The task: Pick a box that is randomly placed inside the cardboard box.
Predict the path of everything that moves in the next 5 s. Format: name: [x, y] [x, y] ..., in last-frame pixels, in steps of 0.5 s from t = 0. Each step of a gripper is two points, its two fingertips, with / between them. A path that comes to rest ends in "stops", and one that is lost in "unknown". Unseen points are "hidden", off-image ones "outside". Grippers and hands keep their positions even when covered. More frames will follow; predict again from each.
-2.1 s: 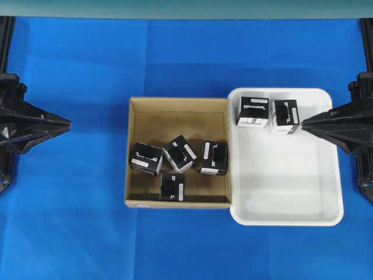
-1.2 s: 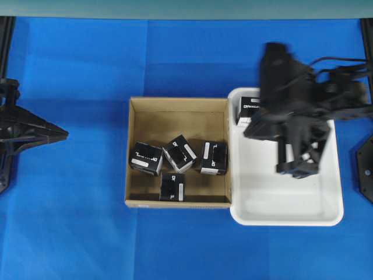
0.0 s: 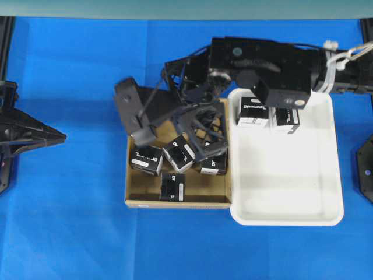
robot's right gripper: [179, 130]/[179, 129] [175, 138]/[174, 137] [167, 139]/[165, 135] [188, 156]/[169, 122] [190, 159]/[168, 125] [189, 163]/[168, 131] [188, 164]/[167, 133] [186, 172]/[166, 140] [186, 176]/[167, 144] [192, 177]/[175, 145] [190, 176]/[174, 146]

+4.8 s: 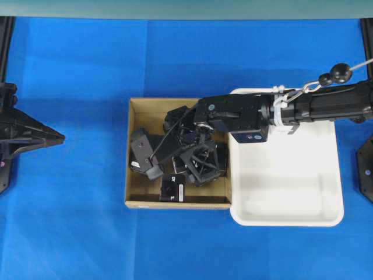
small black Dynamixel box: [184, 157] [180, 155] [212, 140] [245, 124] [273, 126] [269, 141] [258, 142] [253, 142] stops
robot's right gripper: [191, 176]/[174, 144] [184, 170]/[173, 143] [192, 134]/[186, 101] [243, 136]/[237, 102] [271, 143]/[266, 112] [267, 158]/[261, 129] [259, 158]/[253, 130] [254, 158]/[249, 131] [247, 160]/[243, 124] [244, 150]/[244, 111] [262, 131]/[268, 87]

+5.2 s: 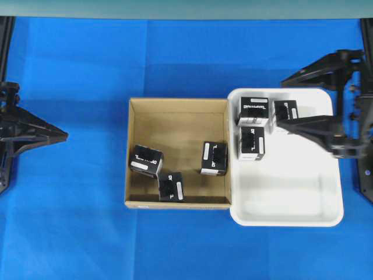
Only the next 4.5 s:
robot's left gripper: [67, 135]/[67, 135] [63, 132]/[63, 132] [58, 132]/[58, 132] [54, 131]/[54, 131] [52, 131]/[52, 131] [52, 131]/[52, 131] [52, 129]/[52, 129] [52, 132]/[52, 132] stops
robot's right gripper: [278, 127]/[283, 80] [331, 120]/[333, 68] [333, 138]/[334, 89] [338, 137]/[338, 88] [343, 141]/[342, 91] [342, 142]/[341, 93] [348, 142]/[347, 93] [348, 143]/[347, 94] [350, 146]/[349, 97] [351, 147]/[349, 99]

